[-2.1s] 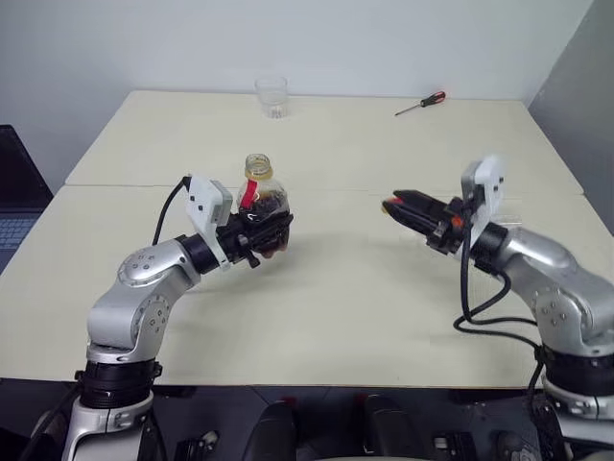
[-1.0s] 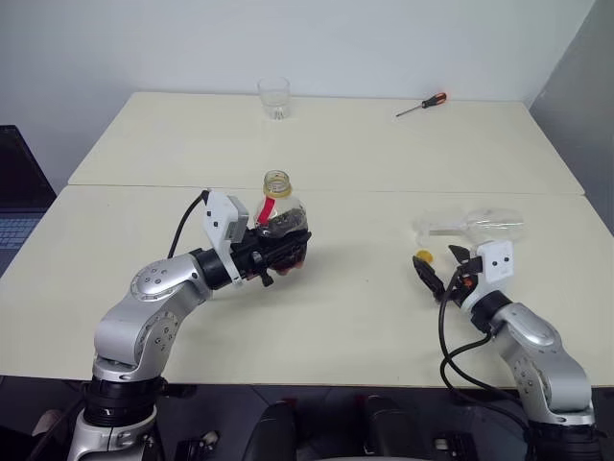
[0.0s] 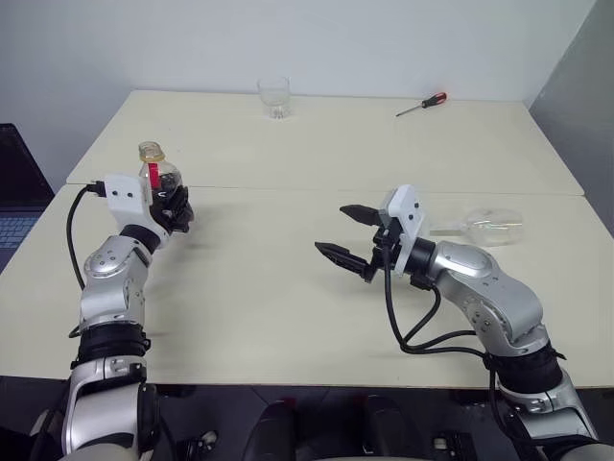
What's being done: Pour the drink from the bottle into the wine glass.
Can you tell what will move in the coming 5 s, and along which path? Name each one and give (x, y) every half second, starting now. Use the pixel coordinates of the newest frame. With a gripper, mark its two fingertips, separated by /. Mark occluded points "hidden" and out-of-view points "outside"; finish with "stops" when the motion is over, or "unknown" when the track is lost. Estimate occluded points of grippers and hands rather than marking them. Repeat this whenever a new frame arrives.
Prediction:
plastic cola bottle: (164, 189) (154, 180) (157, 186) (167, 198) (170, 204) stops
left gripper: (151, 184)/(186, 186) (141, 177)/(177, 178) (142, 182)/(178, 184) (152, 191)/(187, 194) (150, 190)/(195, 193) (142, 211)/(188, 215) (186, 240)/(229, 247) (240, 247)/(279, 265) (250, 249)/(287, 270) (261, 251)/(295, 275) (263, 250)/(296, 274)
right gripper: (315, 243)/(340, 208) (294, 224)/(322, 191) (286, 215)/(317, 183) (287, 213)/(318, 181) (288, 212)/(319, 180) (288, 212)/(319, 180) (328, 205)/(362, 187) (373, 197)/(408, 200) (396, 199)/(431, 210) (419, 200)/(455, 221) (426, 202)/(459, 226)

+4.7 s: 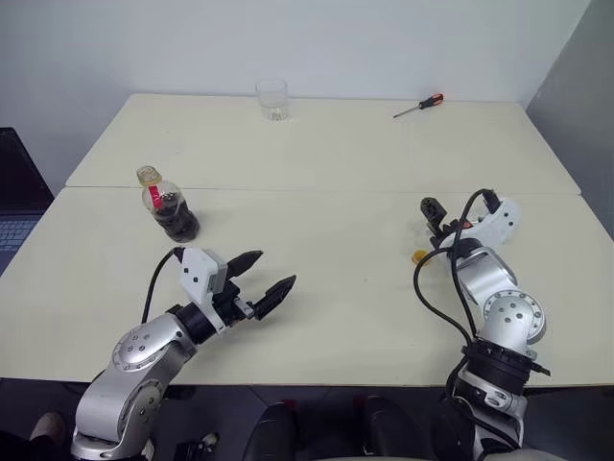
clear wine glass: (476, 227) (476, 227) (476, 227) (476, 227) (472, 227) (449, 212) (385, 170) (331, 159) (323, 183) (320, 190) (319, 194)
left gripper: (263, 252)/(296, 276) (264, 248)/(296, 272) (262, 244)/(295, 268) (260, 241)/(294, 265) (260, 240)/(294, 265) (260, 241)/(294, 266) (248, 245)/(284, 268) (224, 253)/(264, 271) (207, 263)/(249, 279) (199, 268)/(244, 282) (205, 265)/(250, 280)
right gripper: (423, 201)/(459, 223) (427, 203)/(460, 228) (430, 203)/(459, 232) (437, 199)/(458, 236) (439, 202)/(456, 239) (418, 208)/(425, 218) (358, 183)/(367, 186) (311, 175)/(321, 175) (308, 195)/(318, 196) (307, 202)/(318, 203) (301, 207)/(319, 203)

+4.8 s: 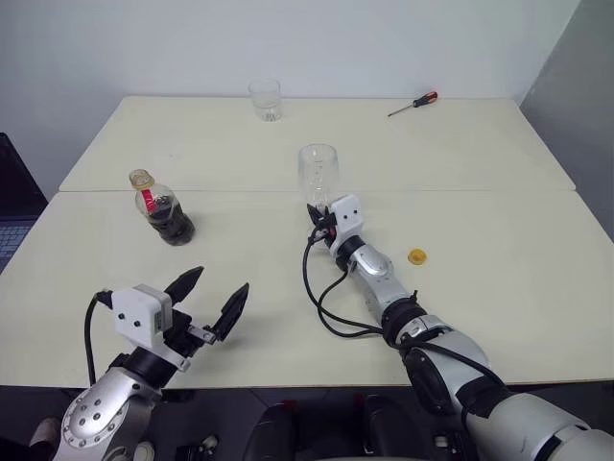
clear wine glass: (319, 192) (319, 197) (314, 215) (304, 266) (296, 309) stops
left gripper: (203, 267)/(248, 282) (207, 262)/(251, 278) (209, 258)/(253, 275) (209, 256)/(252, 273) (208, 252)/(250, 268) (209, 245)/(252, 260) (208, 251)/(253, 266) (203, 260)/(247, 273) (201, 265)/(245, 280) stops
right gripper: (307, 204)/(318, 205) (292, 211)/(321, 200) (301, 232)/(336, 211) (324, 256)/(351, 233) (328, 254)/(355, 226) (330, 264)/(349, 223) (314, 285)/(325, 238) (313, 288)/(319, 240) (309, 288)/(310, 241) (306, 288)/(303, 245) (303, 287)/(297, 249)

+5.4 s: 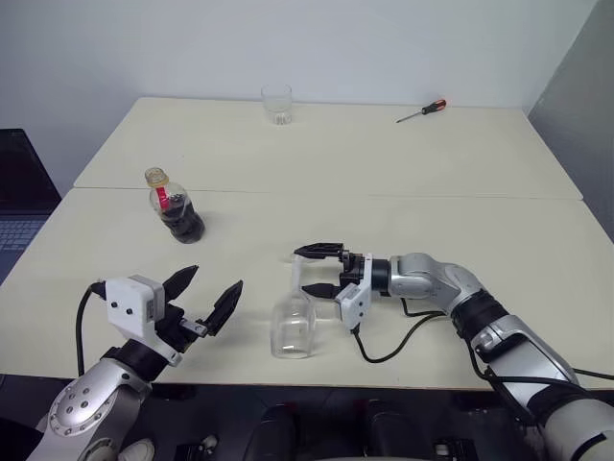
clear wine glass: (296, 310) (286, 310) (283, 306) (274, 292) (281, 266) (277, 236) (282, 205) (298, 187) stops
left gripper: (198, 265)/(242, 279) (198, 265)/(242, 279) (197, 261)/(241, 274) (197, 260)/(241, 273) (203, 268)/(247, 281) (193, 303)/(239, 317) (166, 319)/(215, 332) (166, 313)/(216, 327) (171, 301)/(221, 314) (175, 293)/(225, 306) (176, 290)/(226, 303)
right gripper: (301, 287)/(294, 252) (293, 291)/(283, 257) (280, 287)/(269, 263) (281, 271)/(276, 261) (288, 247)/(284, 240) (290, 230)/(289, 223) (293, 217)/(295, 211) (297, 209)/(305, 205) (291, 213)/(308, 204) (286, 222)/(316, 202) (306, 239)/(333, 215)

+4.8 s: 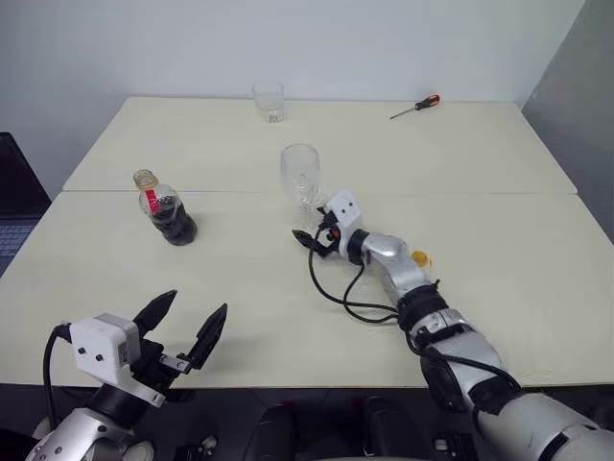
plastic cola bottle: (164, 208) (164, 208) (173, 206) (173, 206) (173, 206) (173, 206) (173, 206) (173, 206) (189, 185) (210, 159) (231, 137)
left gripper: (177, 290)/(226, 303) (176, 290)/(225, 303) (148, 277)/(200, 280) (144, 242)/(193, 243) (147, 223)/(196, 227) (152, 212)/(200, 220) (152, 201)/(198, 206) (161, 194)/(207, 202) (178, 174)/(219, 183) (198, 149)/(233, 161) (223, 123)/(251, 142)
right gripper: (292, 230)/(319, 207) (335, 256)/(359, 231) (341, 285)/(363, 247) (341, 278)/(367, 241) (337, 268)/(364, 231) (333, 259)/(361, 222) (330, 258)/(358, 222) (330, 259)/(358, 222) (330, 246)/(359, 211) (331, 230)/(361, 198) (334, 216)/(366, 187)

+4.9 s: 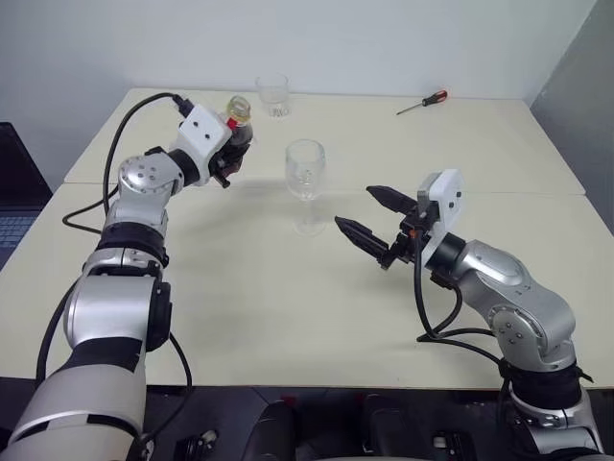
plastic cola bottle: (229, 139) (239, 127) (241, 124) (241, 124) (244, 122) (248, 120) (247, 117) (245, 114) stops
left gripper: (221, 127)/(250, 144) (233, 108)/(255, 135) (239, 103)/(252, 135) (240, 103)/(252, 136) (245, 102)/(252, 137) (251, 101)/(250, 137) (253, 100)/(247, 135) (252, 98)/(243, 132) (252, 95)/(243, 129) stops
right gripper: (335, 217)/(366, 188) (333, 213)/(366, 184) (331, 206)/(365, 179) (329, 181)/(365, 154) (328, 175)/(366, 148) (329, 176)/(366, 149) (328, 178)/(365, 151) stops

